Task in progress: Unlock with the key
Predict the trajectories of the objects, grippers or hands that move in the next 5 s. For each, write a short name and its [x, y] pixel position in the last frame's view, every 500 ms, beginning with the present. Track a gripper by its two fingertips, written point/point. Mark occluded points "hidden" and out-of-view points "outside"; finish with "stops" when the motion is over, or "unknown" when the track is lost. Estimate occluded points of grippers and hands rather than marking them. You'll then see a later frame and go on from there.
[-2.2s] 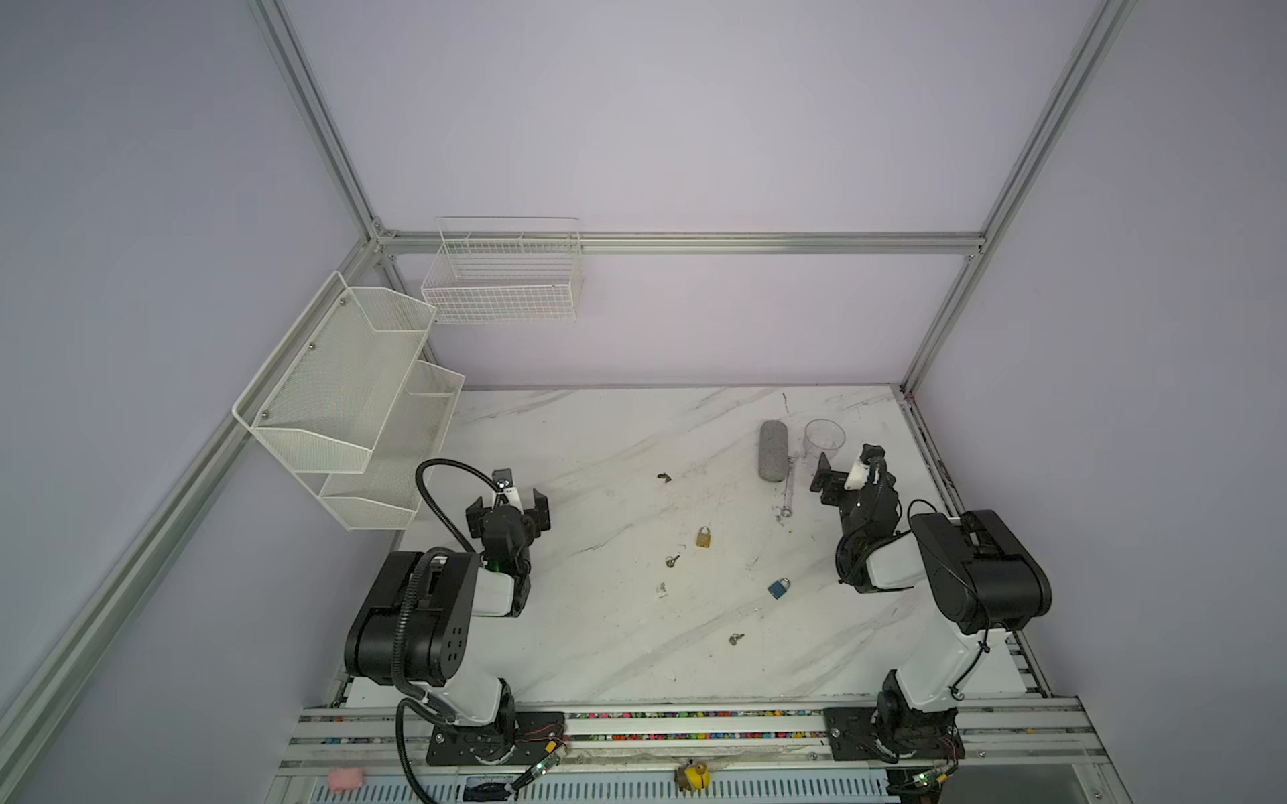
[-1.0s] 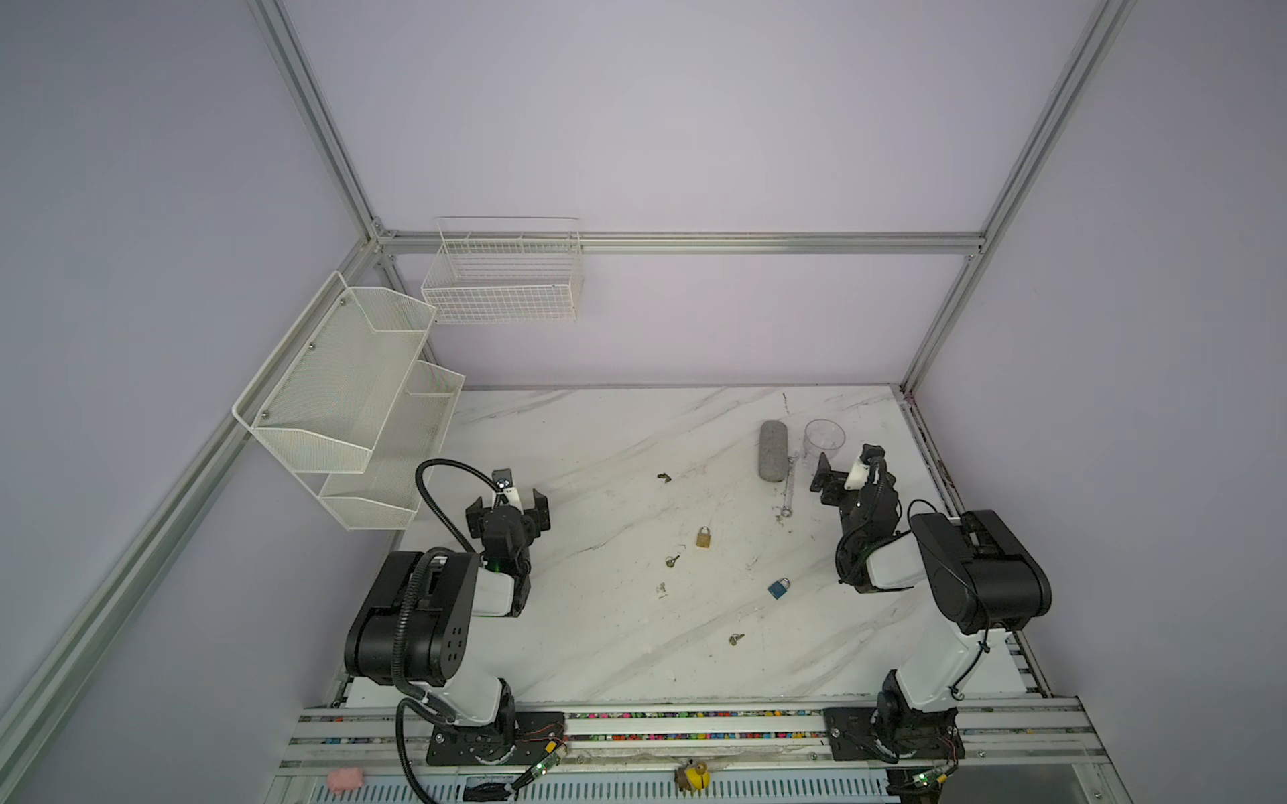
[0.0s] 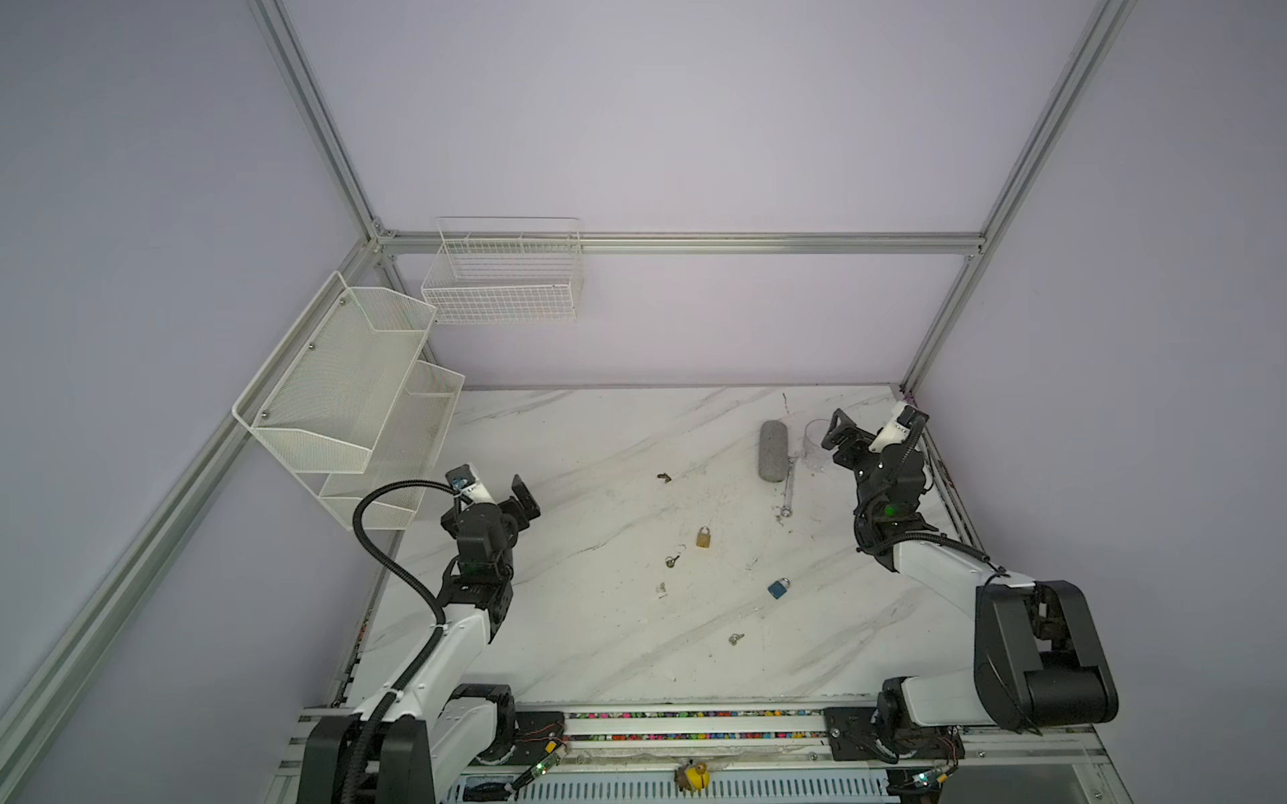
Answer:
robot's left gripper: [466, 499]/[518, 478] [494, 515]/[535, 489] [566, 545]/[608, 530] [600, 581]/[646, 573] [615, 597]/[663, 591] [622, 597]/[669, 590] [623, 598]/[671, 591] [623, 598]/[671, 591] [623, 598]/[670, 591] [623, 596]/[671, 589] [619, 577]/[667, 575]
robot's right gripper: [839, 412]/[881, 431] [816, 428]/[849, 450] [718, 481]/[757, 488] [688, 578]/[724, 572] [725, 617]/[751, 616] [728, 634]/[745, 634] [730, 637]/[742, 636] [730, 637]/[739, 637] [724, 628]/[733, 628] [728, 630]/[731, 630] [715, 602]/[716, 602]

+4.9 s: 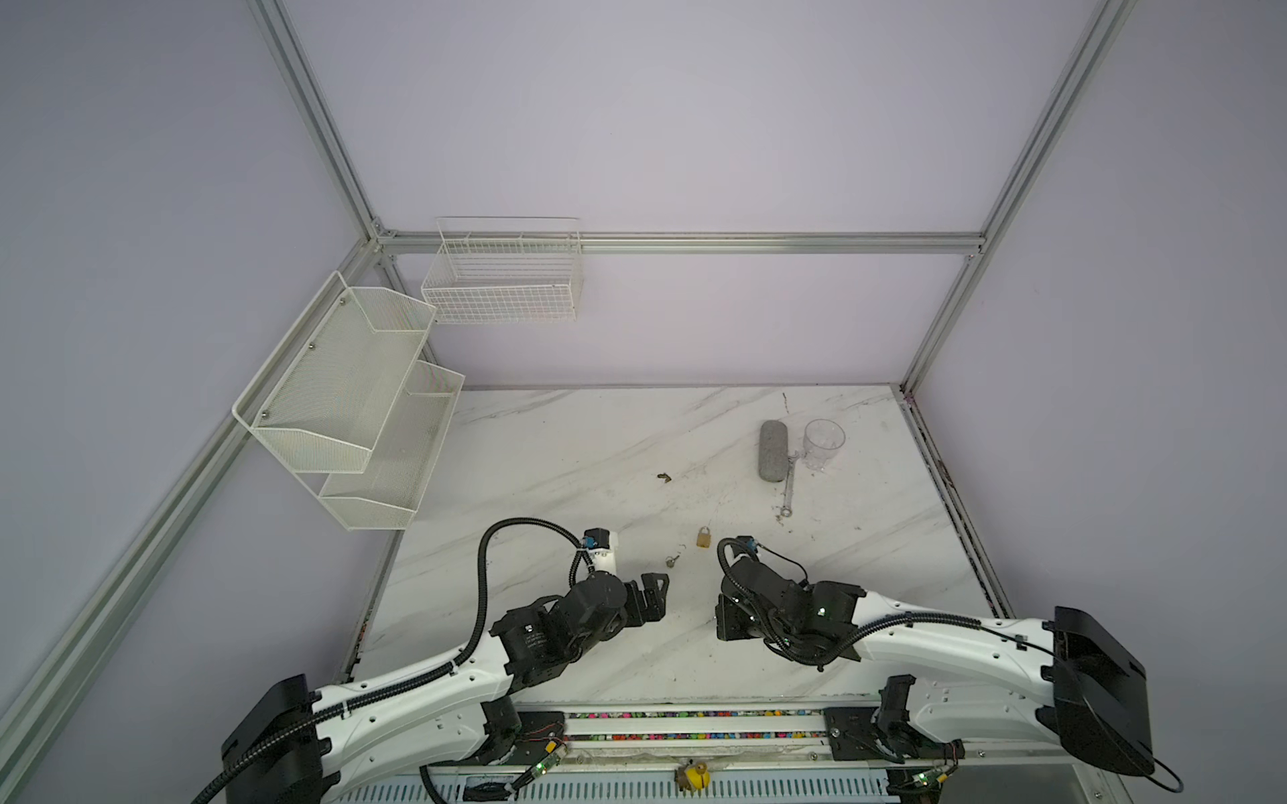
robot's left gripper: [620, 583]/[667, 578] [625, 539]/[675, 560] [663, 528]/[696, 559] [695, 526]/[713, 546] [704, 520]/[712, 528] [707, 524]/[712, 529] [708, 525]/[709, 527] [683, 526]/[685, 528] [688, 547]/[689, 550] stops
robot's right gripper: [719, 611]/[720, 610] [707, 540]/[708, 540] [706, 513]/[706, 513] [706, 515]/[706, 515] [704, 517]/[705, 517] [706, 514]/[707, 514] [707, 513]/[708, 512] [698, 514]/[715, 506] [677, 537]/[688, 518] [677, 541]/[684, 527] [680, 542]/[684, 534]

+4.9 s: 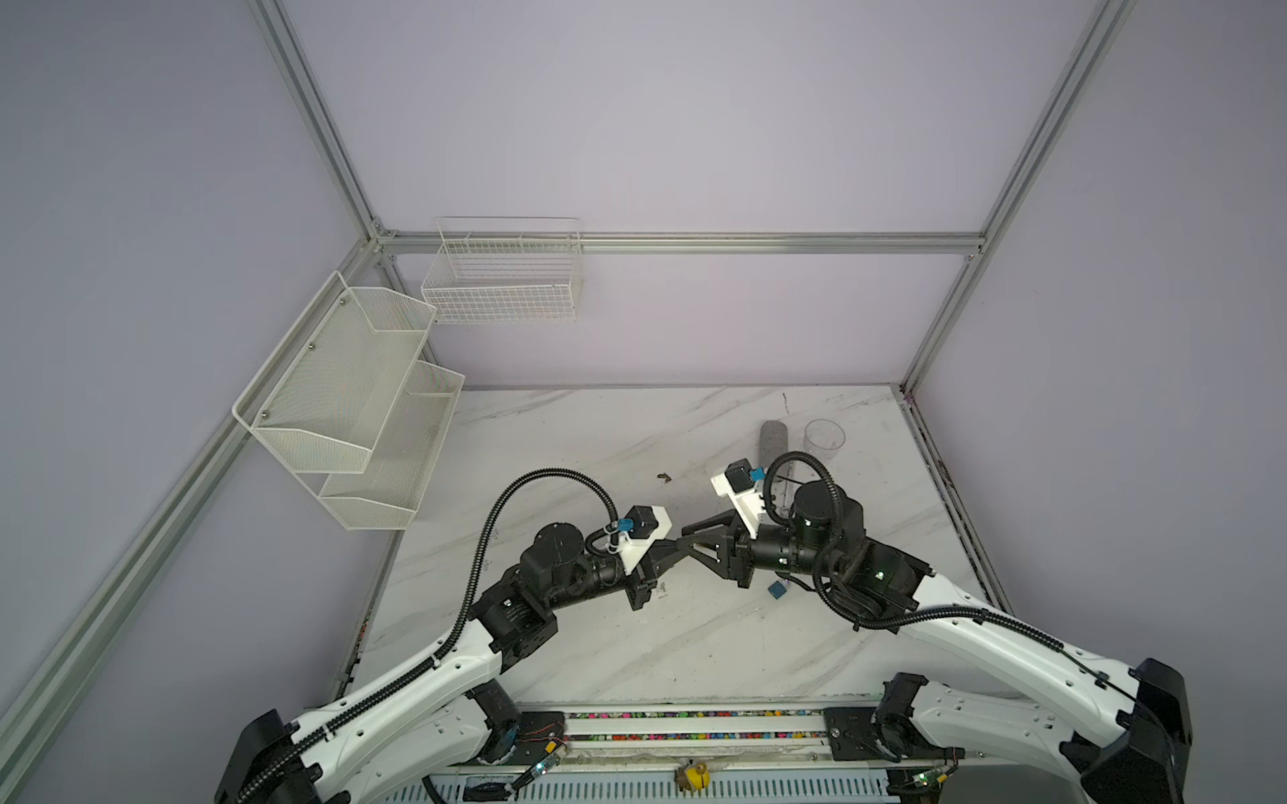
small silver key: [688, 541] [686, 539] [690, 515] [693, 488] [693, 473] [692, 471] [690, 469] [690, 468] [687, 481] [689, 502] [701, 514]
robot's left gripper: [690, 546]/[691, 548] [688, 544]/[689, 546] [687, 543]/[689, 547] [666, 484]/[679, 494] [668, 471]/[676, 471] [680, 472]/[685, 472] [686, 474]/[688, 474] [686, 473]/[687, 473] [676, 487]/[678, 488] [681, 502]/[682, 503] [694, 509]/[696, 511]
robot's right gripper: [678, 543]/[684, 533] [683, 537]/[684, 535] [684, 535]/[685, 533] [692, 482]/[693, 481] [694, 467]/[695, 467] [694, 469]/[694, 469] [691, 469]/[692, 470] [690, 468]/[691, 469] [700, 468]/[713, 469] [717, 503]/[722, 496] [711, 517]/[711, 509]

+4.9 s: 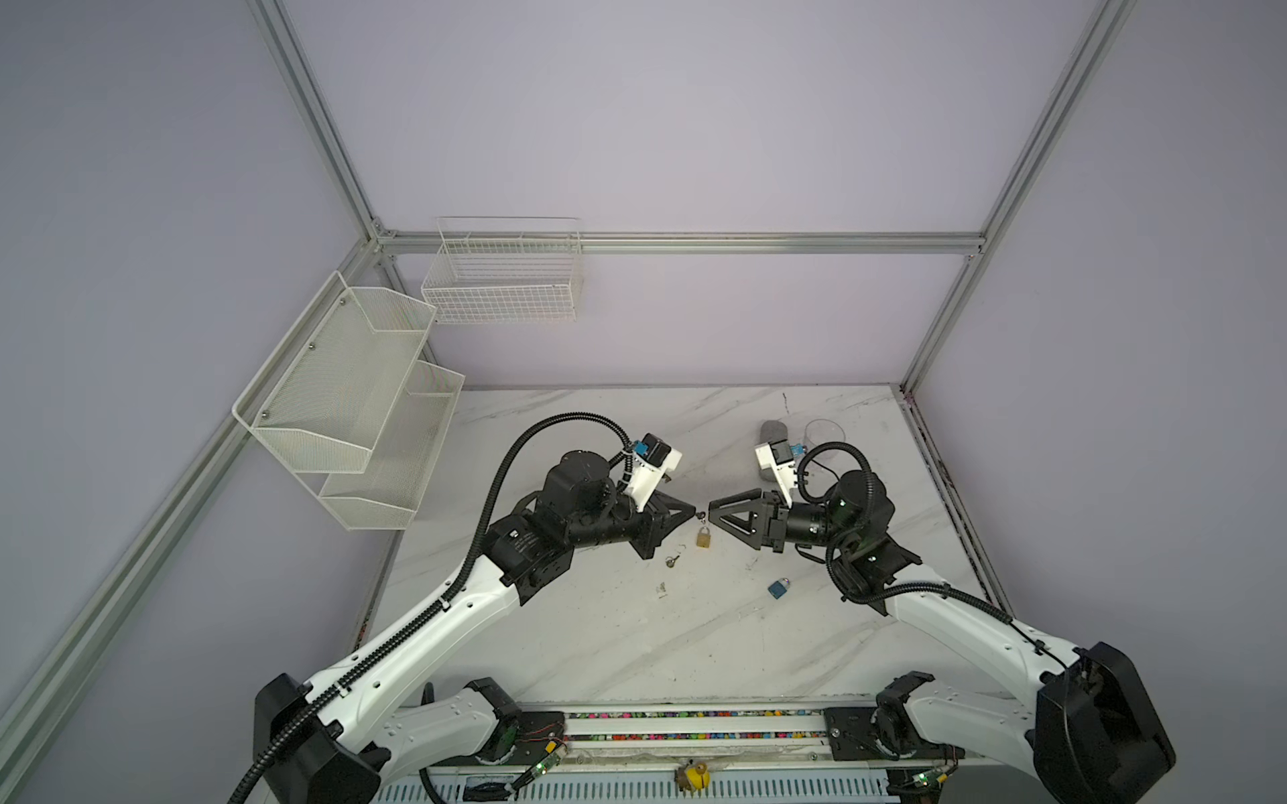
small silver key: [700, 515] [706, 509] [705, 509] [709, 501] [736, 466] [776, 446] [796, 445] stops
robot's left gripper: [692, 510]/[694, 511] [701, 505]/[703, 506] [702, 505]/[703, 506] [700, 503]/[701, 505] [673, 457]/[701, 478] [725, 534]/[760, 558] [760, 563]/[790, 590] [768, 577]/[791, 598] [775, 583]/[795, 598] stops
robot's right gripper: [711, 517]/[711, 508] [711, 518]/[710, 512] [709, 517]/[709, 514] [709, 515]/[709, 514] [740, 473]/[740, 473] [782, 451]/[782, 452] [803, 449]/[804, 449] stops

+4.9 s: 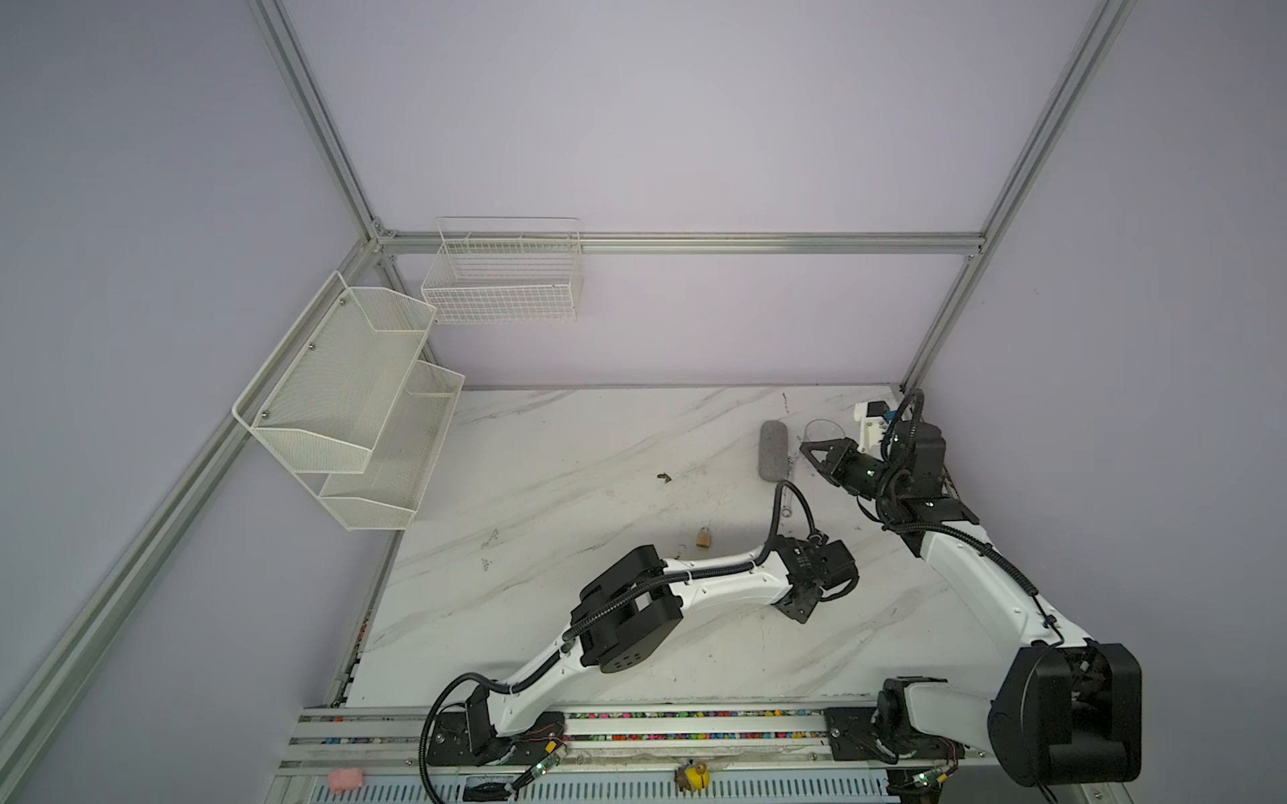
small silver key: [798, 444] [801, 441] [778, 446] [734, 470] [685, 500] [664, 497] [660, 494] hidden hidden hidden [651, 492]
blue padlock: hidden hidden hidden [666, 485] [652, 477] [648, 478] [646, 478] [644, 478] [642, 480] stops
robot's left gripper: [774, 589]/[789, 599] [775, 588]/[786, 595] [731, 539]/[744, 541] [654, 490]/[663, 483] [651, 482]/[657, 472] [649, 485]/[655, 475] [649, 485]/[655, 475] [646, 484]/[653, 475] [645, 487]/[653, 479] [642, 487]/[650, 479] [632, 485]/[640, 477]
robot's right gripper: [803, 447]/[804, 448] [805, 445]/[805, 446] [807, 443]/[808, 443] [738, 476]/[739, 476] [683, 519]/[684, 519] [669, 502]/[670, 502] [663, 499]/[664, 499] [659, 497]/[660, 497] stops

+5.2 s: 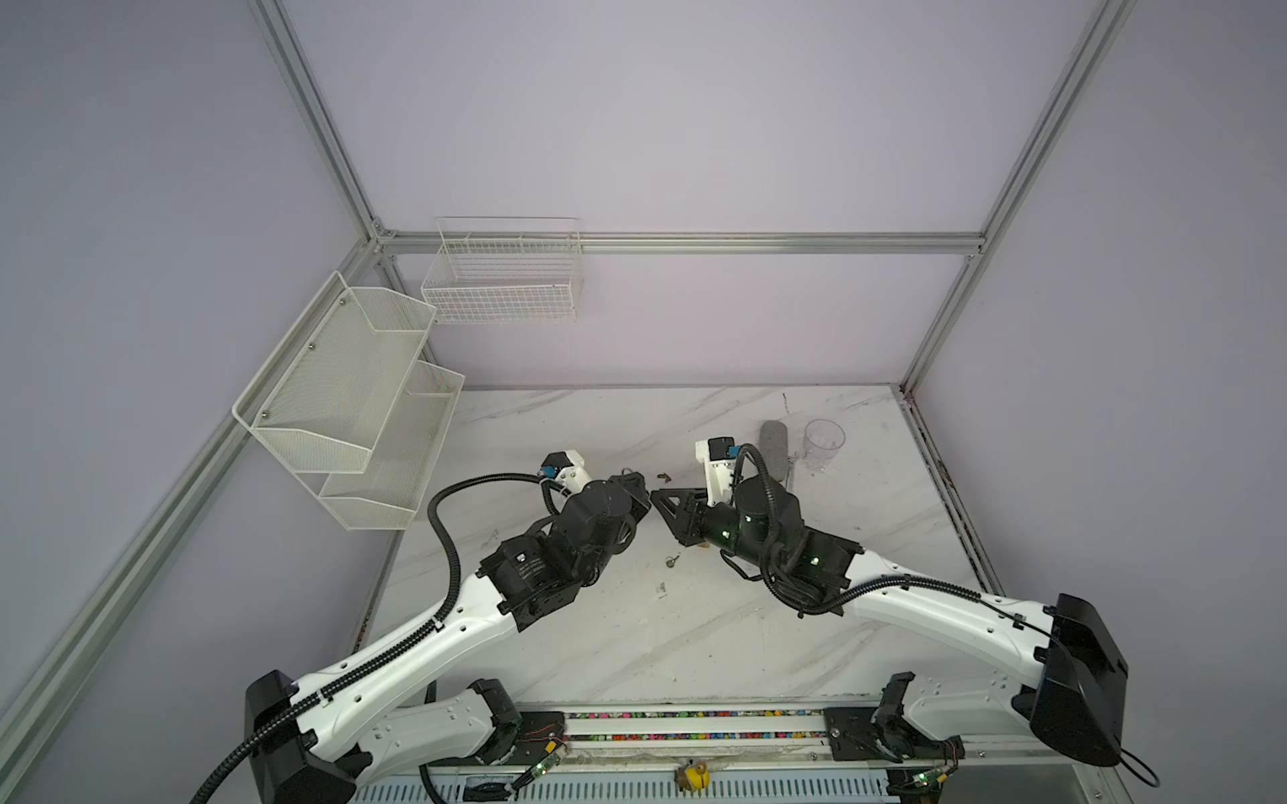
blue padlock: [631, 478] [630, 478] [631, 478] [632, 476] [631, 470] [627, 467] [626, 468] [616, 480] [639, 508] [647, 512] [650, 516]
robot's left gripper: [632, 485]/[640, 477] [631, 485]/[639, 476] [633, 486]/[641, 477] [638, 485]/[645, 476] [636, 477]/[643, 468] [634, 478]/[640, 469] [631, 479]/[637, 470] [613, 482]/[623, 477] [632, 512]/[644, 518] [642, 510]/[654, 518] [643, 509]/[655, 517]
robot's right gripper: [652, 496]/[659, 495] [646, 496]/[653, 495] [644, 497]/[648, 496] [646, 494]/[647, 494] [643, 488]/[644, 488] [641, 490]/[641, 490] [640, 492]/[640, 492] [649, 490]/[659, 492] [662, 479]/[681, 472] stops

